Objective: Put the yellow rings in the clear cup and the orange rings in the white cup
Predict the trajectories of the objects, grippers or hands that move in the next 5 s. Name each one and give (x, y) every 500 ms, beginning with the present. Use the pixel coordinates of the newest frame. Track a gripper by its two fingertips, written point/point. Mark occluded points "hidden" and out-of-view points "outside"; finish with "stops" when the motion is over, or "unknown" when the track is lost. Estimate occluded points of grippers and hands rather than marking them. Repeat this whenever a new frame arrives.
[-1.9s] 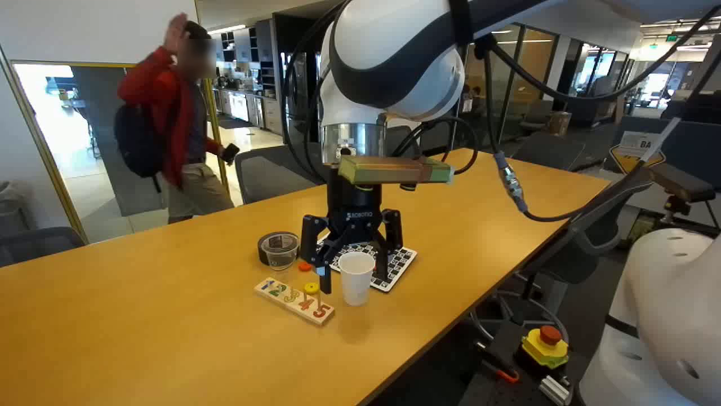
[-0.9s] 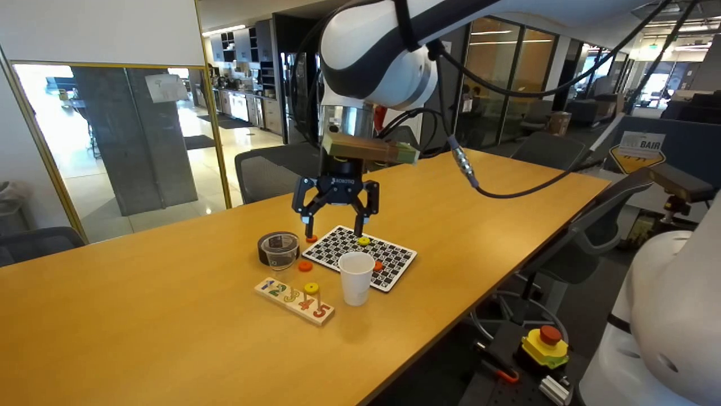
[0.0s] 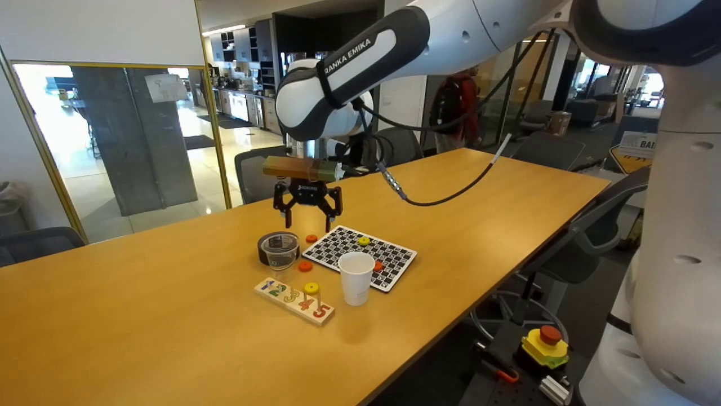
gripper: (327, 231)/(291, 227) (329, 246)/(295, 243) (330, 257)/(298, 251) (331, 269)/(299, 262) (329, 277)/(298, 271) (327, 282)/(296, 275) (327, 282)/(297, 275) (326, 280)/(296, 271) (323, 277)/(292, 269) (321, 285)/(288, 278) (325, 288)/(293, 281)

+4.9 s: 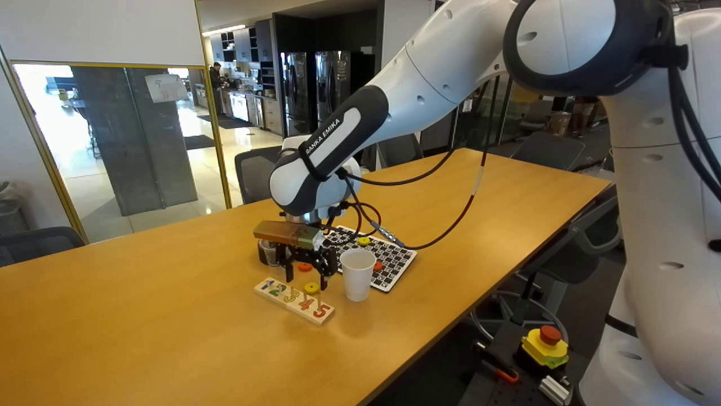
yellow ring: (311, 289) (311, 289) (311, 289) (311, 289) (311, 289) (311, 289) (311, 289) (316, 281) (319, 258) (307, 232) (287, 226)
gripper: (323, 288)/(292, 281) (324, 287)/(294, 279) (323, 286)/(295, 276) (326, 286)/(298, 275) (329, 291)/(301, 282) (329, 293)/(302, 283) (319, 291)/(306, 286) (326, 290)/(313, 287) (329, 260)/(317, 256) (317, 234)/(304, 229) (297, 228)/(284, 223)

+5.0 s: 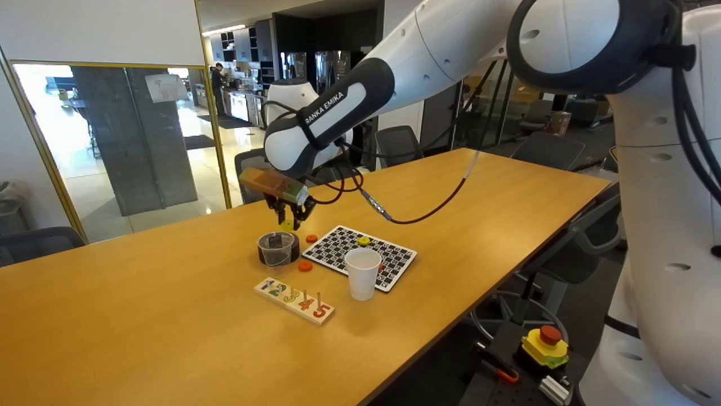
yellow ring: (287, 226) (277, 235) (278, 253) (279, 270) stops
gripper: (297, 228)/(284, 223) (285, 236)/(272, 232) (288, 238)/(268, 233) (303, 219)/(275, 209) (334, 229)/(313, 218) (328, 254)/(306, 244) (325, 264)/(303, 255) (325, 268)/(302, 258) (321, 270)/(299, 259) (320, 270)/(298, 259) (315, 272)/(302, 266)

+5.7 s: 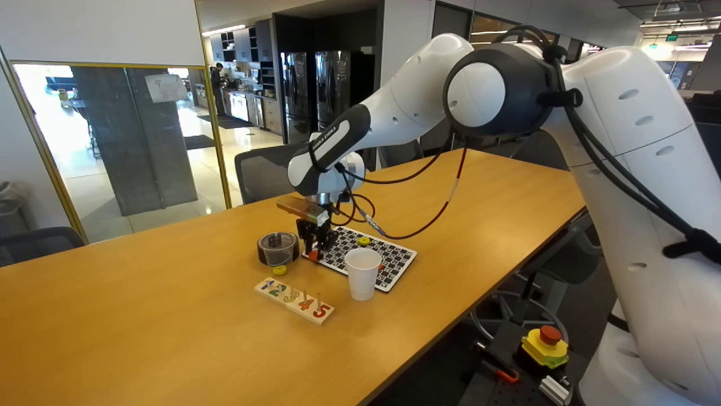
orange ring: (313, 256) (335, 227) (357, 228) (365, 247) (365, 256) hidden hidden hidden hidden hidden hidden
gripper: (320, 259)/(310, 254) (345, 225)/(332, 222) (369, 230)/(353, 228) (376, 252)/(360, 251) (373, 259)/(358, 258) (385, 250)/(351, 248) (399, 245)/(366, 238) (404, 262)/(374, 254) (400, 274)/(371, 266) (395, 271)/(366, 264) (389, 267)/(360, 260)

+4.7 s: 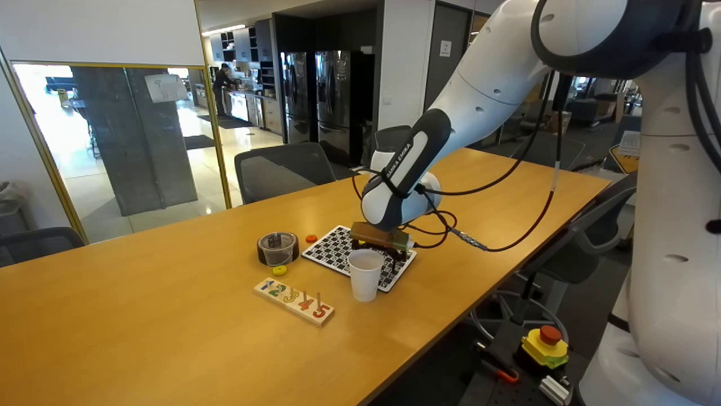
orange ring: hidden hidden hidden hidden (373, 237) (367, 230) (362, 239) (365, 250) (368, 255) hidden hidden
gripper: (392, 269)/(363, 262) (388, 266)/(359, 259) (382, 269)/(362, 264) (380, 264)/(367, 261) (381, 242)/(368, 239) (377, 229)/(364, 226) (366, 241)/(351, 238) (375, 254)/(360, 251) (382, 257)/(359, 253) (385, 232)/(352, 227) (380, 227)/(350, 225)

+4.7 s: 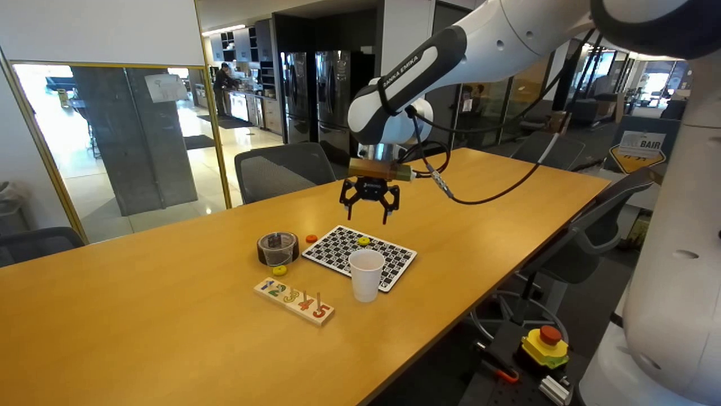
yellow ring: (364, 241) (364, 241) (364, 241) (364, 241) (364, 241) (364, 241) (363, 241) (353, 228) (322, 219) (294, 228) (284, 235)
gripper: (384, 223)/(352, 220) (376, 233)/(347, 232) (373, 236)/(346, 235) (376, 239)/(349, 237) (378, 241)/(353, 238) (377, 243)/(356, 241) (370, 242)/(359, 240) (362, 229)/(350, 228) (330, 219)/(317, 217) (301, 229)/(287, 228) (292, 233)/(278, 233)

